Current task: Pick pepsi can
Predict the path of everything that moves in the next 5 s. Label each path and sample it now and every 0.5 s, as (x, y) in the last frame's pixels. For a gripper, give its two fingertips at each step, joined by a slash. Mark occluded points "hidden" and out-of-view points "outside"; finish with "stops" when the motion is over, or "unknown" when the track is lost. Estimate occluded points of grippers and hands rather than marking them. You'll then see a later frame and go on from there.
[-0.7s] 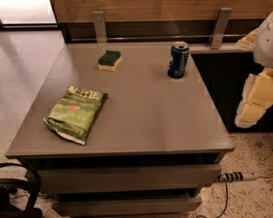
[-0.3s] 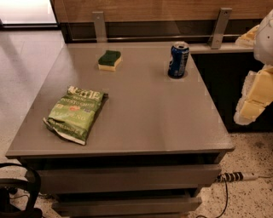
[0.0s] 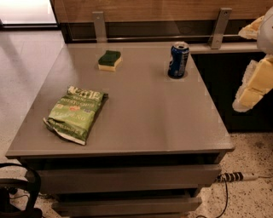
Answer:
robot gripper with yellow fingers: (238, 107)/(241, 33) (229, 83)/(245, 21) (221, 73)/(245, 19) (214, 69)/(243, 23) (211, 66)/(242, 23) (209, 64)/(240, 24) (200, 61)/(228, 29) (190, 60)/(215, 33) (182, 62)/(205, 37) (176, 66)/(198, 40) (170, 66)/(190, 44)

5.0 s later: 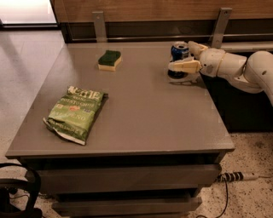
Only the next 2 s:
blue pepsi can: (178, 60) (178, 59) (178, 57) (177, 55) (176, 53)
robot gripper with yellow fingers: (170, 66)/(190, 44) (170, 61)/(186, 46) (170, 58)/(184, 45) (169, 56)/(183, 43) (168, 54)/(182, 41)

